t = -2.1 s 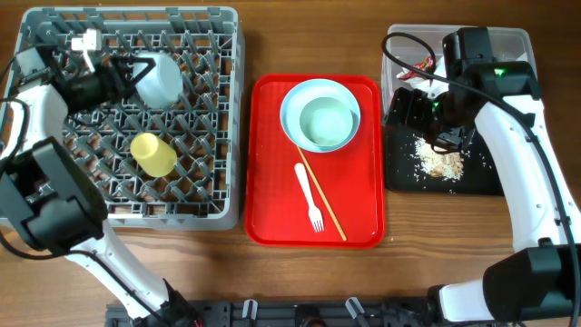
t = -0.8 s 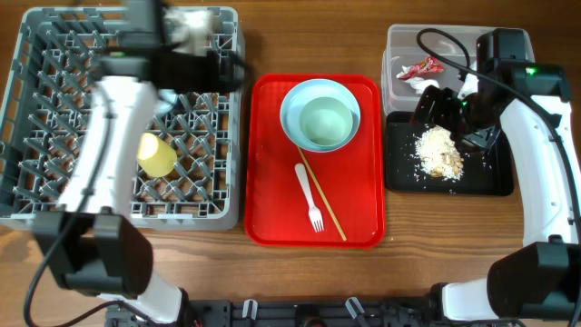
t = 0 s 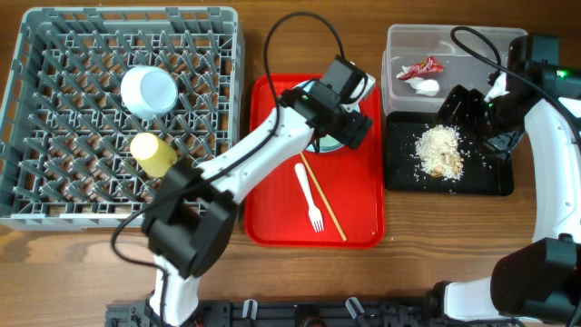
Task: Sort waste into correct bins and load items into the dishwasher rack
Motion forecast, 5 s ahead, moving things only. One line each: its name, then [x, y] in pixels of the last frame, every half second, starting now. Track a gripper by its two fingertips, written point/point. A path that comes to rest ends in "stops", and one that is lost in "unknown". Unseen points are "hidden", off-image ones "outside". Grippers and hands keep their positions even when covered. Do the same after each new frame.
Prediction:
pale green bowl: [326, 122] [314, 118] [301, 114] hidden hidden [203, 43] [203, 43] [189, 47] [178, 58] stops
robot's left gripper: [332, 110]/[363, 130] [323, 123]/[333, 130] [322, 128]/[322, 128] [325, 99]/[325, 99] [237, 44]/[237, 44] [209, 41]/[209, 41] [204, 41]/[204, 41] [183, 39]/[187, 37] [141, 46]/[147, 34] [148, 63]/[164, 37] [234, 124]/[275, 112]

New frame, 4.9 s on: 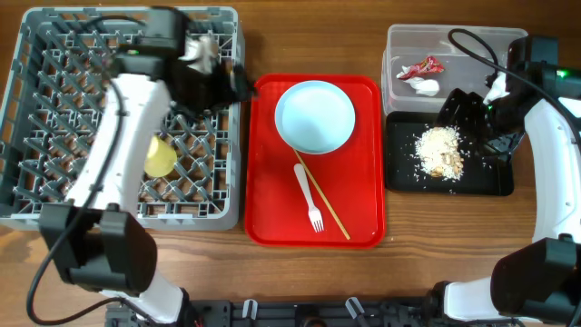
robot's left gripper: [219, 111]/[258, 96] [269, 181]/[313, 170] [278, 208]/[322, 202] [282, 218]/[324, 212] [295, 219]/[313, 216] [301, 218]/[310, 216] [300, 221]/[315, 219] [299, 223]/[316, 220] [303, 221]/[312, 220] [302, 217]/[309, 215] [304, 216]/[307, 216]
robot's right gripper: [435, 124]/[476, 150] [435, 126]/[475, 152] [434, 128]/[475, 154] [434, 128]/[475, 154] [434, 129]/[475, 154] [434, 132]/[475, 157] [433, 135]/[475, 161] stops

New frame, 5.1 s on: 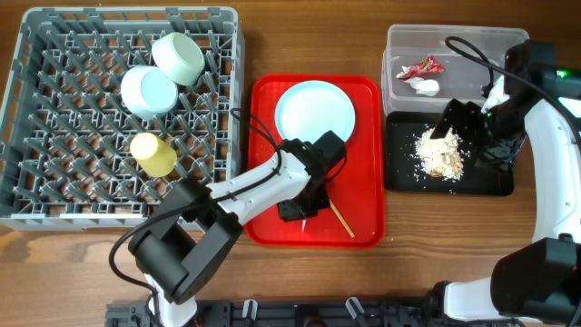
light blue plate: [315, 117] [315, 117] [315, 117] [315, 117] [315, 117] [315, 117] [315, 117] [315, 117] [315, 117] [328, 115] [328, 115]
white plastic fork: [304, 196] [281, 172] hidden hidden hidden [228, 120] hidden [228, 120] stops
wooden chopstick: [322, 192] [322, 192] [322, 192] [322, 192] [322, 192] [322, 192] [322, 192] [321, 192] [317, 194] [305, 184] [266, 136]
robot's left gripper: [305, 216]/[306, 216] [280, 185]/[280, 185] [224, 121]/[224, 121] [224, 126]/[225, 126] [203, 124]/[228, 124] [235, 119]/[255, 118] [298, 174]/[319, 169] [314, 201]/[334, 197] [317, 202]/[321, 201] [308, 199]/[308, 199] [276, 142]/[276, 142]

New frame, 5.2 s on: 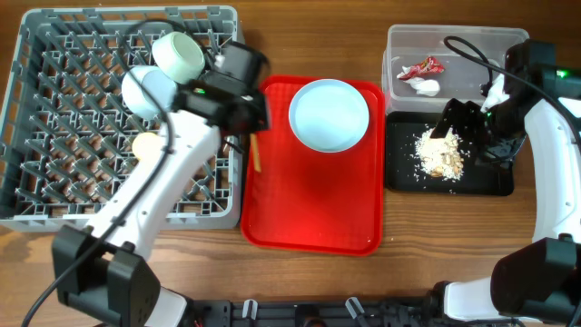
light blue plate: [329, 115] [329, 115] [329, 115] [329, 115] [329, 115] [313, 125] [294, 137] [301, 126] [276, 79] [250, 68] [227, 73]
wooden chopstick: [250, 116] [224, 102] [225, 91] [225, 94] [225, 95] [225, 95] [225, 95] [225, 95] hidden hidden [225, 95]
robot's left gripper: [248, 117]/[248, 117] [215, 99]/[217, 99] [209, 102]/[236, 102] [287, 93]/[318, 101] [324, 134]/[353, 151] [321, 155]/[330, 161] [329, 159]/[329, 159] [336, 143]/[336, 143] [305, 83]/[305, 83] [234, 37]/[234, 37] [230, 54]/[230, 54]

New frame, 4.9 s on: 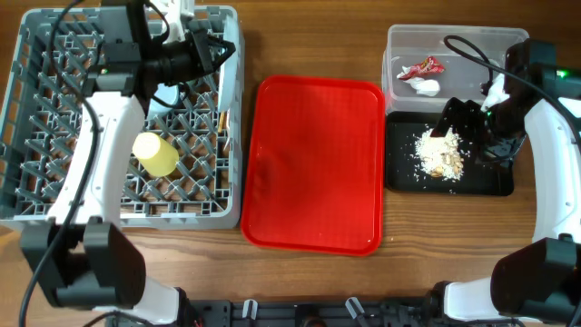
light blue plate: [228, 66] [224, 92] [226, 104] stops
robot's left gripper: [233, 49]/[233, 49] [194, 70]/[226, 55] [147, 120]/[191, 101] [149, 145]/[197, 131] [135, 185]/[193, 187] [122, 216]/[184, 223] [131, 241]/[190, 246] stops
robot's right gripper: [433, 135]/[475, 159] [426, 134]/[468, 156] [405, 84]/[449, 94] [405, 98]/[453, 108] [419, 136]/[469, 141] [426, 155]/[478, 159] [421, 151]/[471, 156] [426, 139]/[480, 139] [416, 157]/[469, 148] [392, 175]/[441, 162] [391, 176]/[441, 161]

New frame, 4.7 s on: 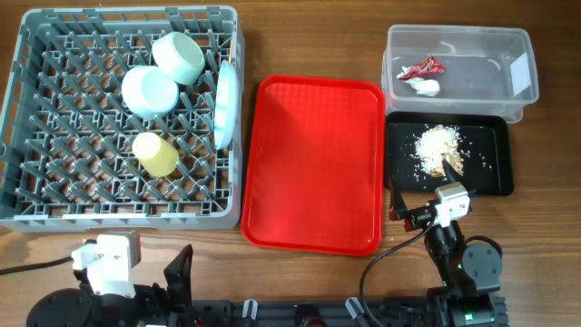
robot's left gripper: [132, 241]/[190, 246] [132, 241]/[190, 246] [132, 241]/[190, 246] [132, 223]/[189, 226] [143, 174]/[197, 179] [147, 162]/[198, 166] [154, 173]/[200, 173] stops

